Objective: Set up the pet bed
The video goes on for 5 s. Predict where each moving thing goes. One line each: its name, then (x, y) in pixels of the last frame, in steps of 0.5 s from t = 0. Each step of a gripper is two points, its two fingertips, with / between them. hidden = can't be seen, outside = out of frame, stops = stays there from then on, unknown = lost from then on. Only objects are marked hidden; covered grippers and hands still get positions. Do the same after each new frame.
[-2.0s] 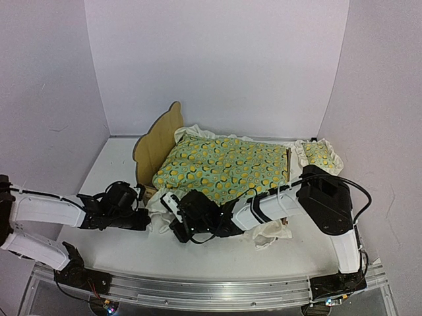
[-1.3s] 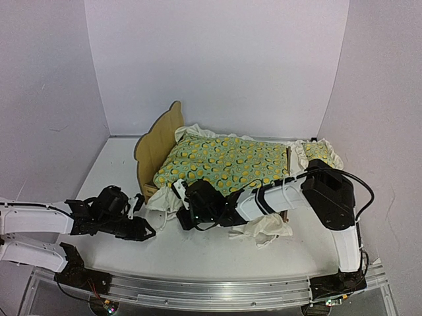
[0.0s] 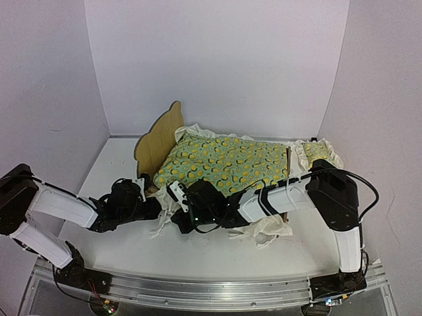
robot's left gripper: (161, 205)/(163, 205) (161, 201)/(166, 200) (165, 198)/(168, 198) (163, 190)/(163, 190) (162, 194)/(162, 194) (158, 202)/(158, 202) stops
robot's right gripper: (173, 220)/(173, 219) (172, 219)/(173, 219) (172, 219)/(173, 219) (165, 212)/(165, 212) (168, 210)/(168, 210) (170, 201)/(170, 201) (164, 196)/(164, 196) (159, 195)/(159, 195) (157, 194)/(157, 194) (158, 197)/(158, 197) (161, 210)/(162, 209)

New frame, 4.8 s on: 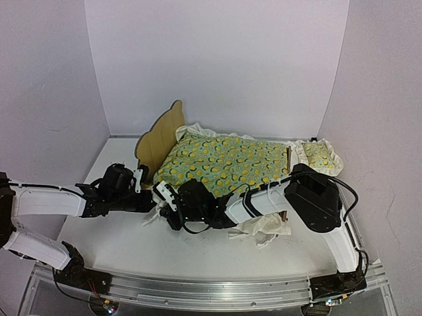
robot's left gripper: (157, 201)/(158, 201) (157, 202)/(158, 202) (149, 203)/(158, 203) (134, 206)/(140, 203) (147, 212)/(152, 208) (151, 204)/(151, 204) stops
robot's right gripper: (162, 212)/(162, 212) (162, 202)/(162, 201) (158, 206)/(158, 206) (157, 206)/(157, 206) (157, 206)/(157, 206) (157, 206)/(158, 206) (169, 216)/(183, 214) (151, 224)/(164, 225) (152, 212)/(161, 214) (149, 214)/(160, 216) (148, 218)/(157, 219)

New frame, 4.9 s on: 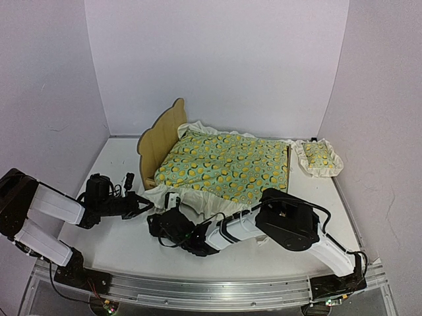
wooden pet bed frame: (208, 163) (208, 163) (208, 163) (208, 163) (208, 163) (209, 163) (211, 161) (210, 162) (209, 163) (209, 164) (201, 180)
lemon-print ruffled mattress: (224, 173) (224, 173) (223, 173) (222, 174) (222, 174) (223, 173) (225, 172) (221, 173) (220, 174) (220, 176) (208, 196)
robot's left gripper: (152, 204)/(153, 204) (152, 202)/(152, 202) (125, 175)/(125, 175) (112, 171)/(112, 171) (98, 182)/(110, 174) (140, 193)/(153, 190) (152, 192)/(155, 191) (139, 177)/(139, 177) (117, 181)/(131, 175) (127, 169)/(139, 162) (131, 163)/(145, 157)
robot's right gripper: (149, 218)/(158, 220) (153, 217)/(154, 217) (173, 219)/(174, 219) (174, 213)/(175, 213) (179, 243)/(192, 234) (247, 198)/(266, 187) (263, 203)/(277, 192) (267, 215)/(274, 209) (285, 149)/(309, 151) (288, 156)/(299, 158) (286, 188)/(290, 189)

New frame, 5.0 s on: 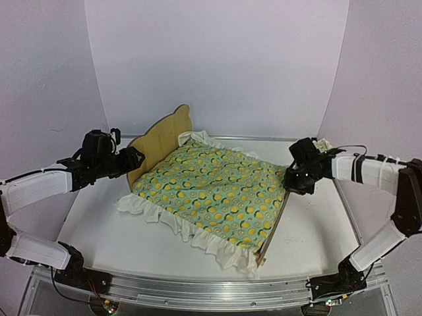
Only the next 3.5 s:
small lemon-print ruffled pillow: (318, 157) (318, 157) (317, 156) (283, 137) (250, 117) (208, 129) (182, 150) (181, 153)
robot's left gripper: (131, 163)/(145, 157) (124, 148)/(140, 144) (127, 142)/(142, 138) (119, 139)/(133, 134) (138, 130)/(149, 126) (137, 127)/(148, 122) (135, 137)/(146, 132) (116, 134)/(132, 127)
robot's right gripper: (286, 188)/(290, 189) (274, 161)/(297, 162) (303, 147)/(324, 150) (317, 155)/(324, 154) (270, 118)/(271, 116) (212, 135)/(212, 133) (188, 155)/(186, 144) (256, 114)/(275, 94)

